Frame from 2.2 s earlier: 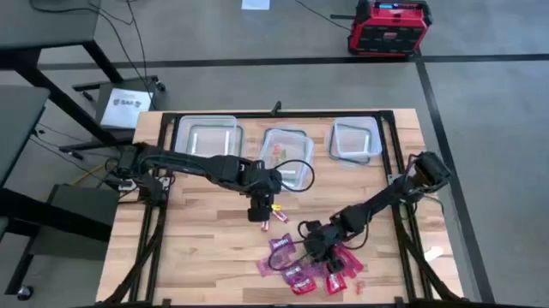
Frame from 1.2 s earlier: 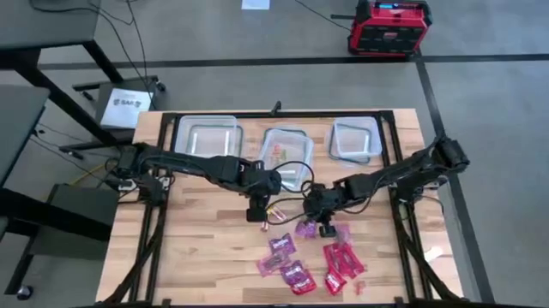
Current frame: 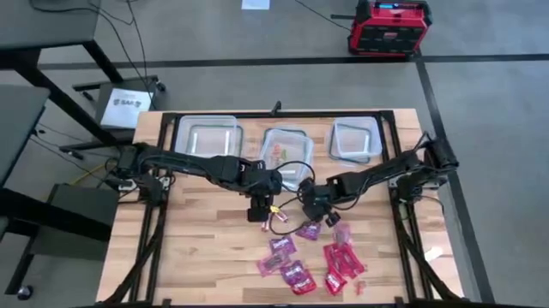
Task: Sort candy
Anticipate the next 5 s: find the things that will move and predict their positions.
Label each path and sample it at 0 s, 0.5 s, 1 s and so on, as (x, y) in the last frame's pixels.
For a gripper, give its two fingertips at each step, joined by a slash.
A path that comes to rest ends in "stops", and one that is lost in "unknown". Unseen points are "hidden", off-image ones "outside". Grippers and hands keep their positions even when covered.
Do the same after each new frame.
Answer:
left gripper: (278, 210)/(276, 199) (277, 210)/(276, 199) (277, 210)/(275, 199) (276, 209)/(274, 199) (277, 208)/(275, 199) (277, 208)/(275, 198) (278, 208)/(276, 198) (278, 208)/(276, 199) (279, 209)/(276, 199) (279, 210)/(276, 199) (268, 219)/(269, 205)
right gripper: (321, 218)/(319, 215) (313, 203)/(312, 199) (300, 172)/(299, 168) (317, 196)/(314, 185) (353, 259)/(345, 248) (361, 284)/(351, 274) (363, 291)/(353, 281) (362, 291)/(351, 282) (358, 291)/(347, 282) (355, 286)/(346, 275) (355, 290)/(351, 276)

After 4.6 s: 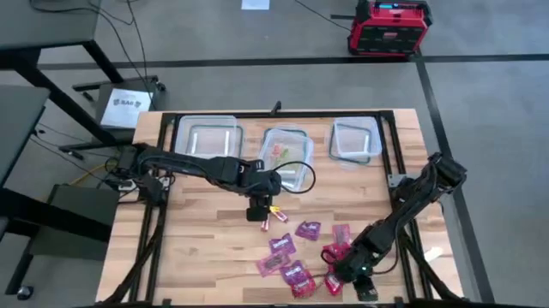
pink lollipop: hidden hidden hidden hidden hidden (357, 292) hidden hidden hidden (282, 157) (282, 157)
left gripper: (279, 210)/(276, 199) (265, 221)/(268, 206) (265, 221)/(268, 207) (265, 222)/(268, 207) (265, 222)/(267, 207) (264, 222)/(267, 207) (263, 214)/(266, 197) (260, 208)/(262, 190) (257, 204)/(256, 185) (253, 199)/(250, 181) (251, 198)/(248, 179)
right gripper: (354, 285)/(346, 274) (355, 291)/(353, 276) (359, 293)/(356, 281) (357, 293)/(355, 283) (355, 292)/(353, 284) (352, 290)/(351, 286) (316, 221)/(315, 217) (294, 194)/(294, 188) (288, 208)/(288, 197) (282, 221)/(282, 207) (279, 222)/(280, 211)

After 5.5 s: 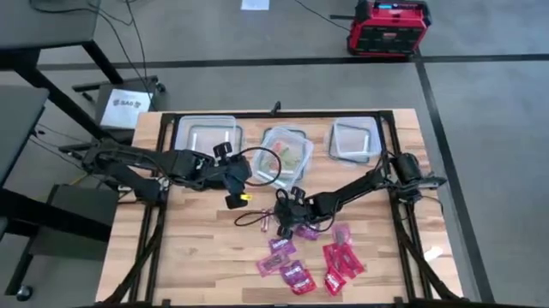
small candy roll: (274, 219) (274, 219) (274, 219) (274, 219) (274, 219) (273, 220) (272, 221) hidden hidden (281, 175) (281, 175)
right gripper: (279, 216)/(280, 211) (285, 208)/(286, 204) (283, 169)/(286, 158) (279, 205)/(281, 193) (276, 226)/(278, 213) (274, 224)/(276, 216) (276, 210)/(278, 206) (284, 179)/(286, 175) (279, 186)/(280, 173) (272, 221)/(269, 208) (269, 233)/(263, 224)

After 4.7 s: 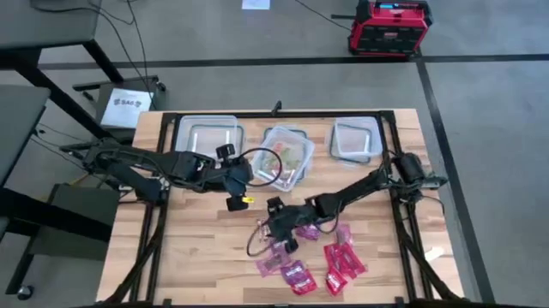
small candy roll: (265, 230) (265, 230) (263, 230) (267, 221) hidden (287, 163) stops
right gripper: (269, 234)/(264, 222) (268, 233)/(263, 224) (267, 231)/(263, 225) (272, 220)/(270, 216) (281, 186)/(280, 178) (278, 195)/(276, 184) (263, 223)/(261, 211) (256, 228)/(254, 221) (264, 211)/(262, 205) (278, 183)/(277, 174) (291, 168)/(290, 158)

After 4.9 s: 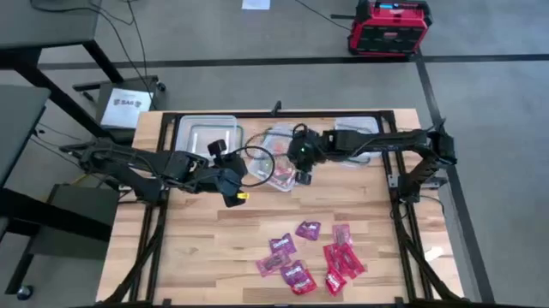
right gripper: (289, 160)/(288, 150) (301, 202)/(298, 191) (309, 236)/(306, 224) (306, 233)/(305, 228) (327, 185)/(327, 181) (352, 125)/(353, 121) (349, 127)/(351, 123) (351, 126)/(353, 121) stops

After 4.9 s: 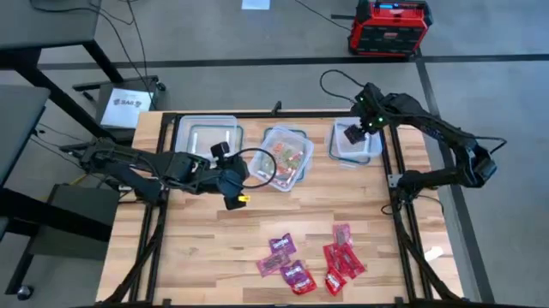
purple candy packet: hidden (349, 129) (346, 136) (348, 143) stops
purple candy packet: (282, 245) (282, 245) (282, 245) (282, 245) (282, 245) (282, 245) (279, 243) (291, 227) (304, 202) (311, 187) (324, 174)
pink translucent candy packet: (273, 264) (273, 264) (273, 264) (273, 264) (273, 264) (273, 264) (273, 263) (286, 243) (302, 215) (307, 198) (318, 186)
left gripper: (249, 198)/(245, 181) (249, 199)/(245, 181) (253, 199)/(250, 181) (263, 199)/(260, 181) (261, 203)/(257, 184) stops
right gripper: (353, 125)/(356, 121) (350, 129)/(353, 125) (345, 135)/(348, 127) (344, 142)/(346, 127) (327, 202)/(323, 187) (293, 241)/(286, 228) (284, 247)/(280, 240) (294, 230)/(291, 225) (306, 205)/(305, 200) (311, 192)/(310, 187) (324, 180)/(323, 175)

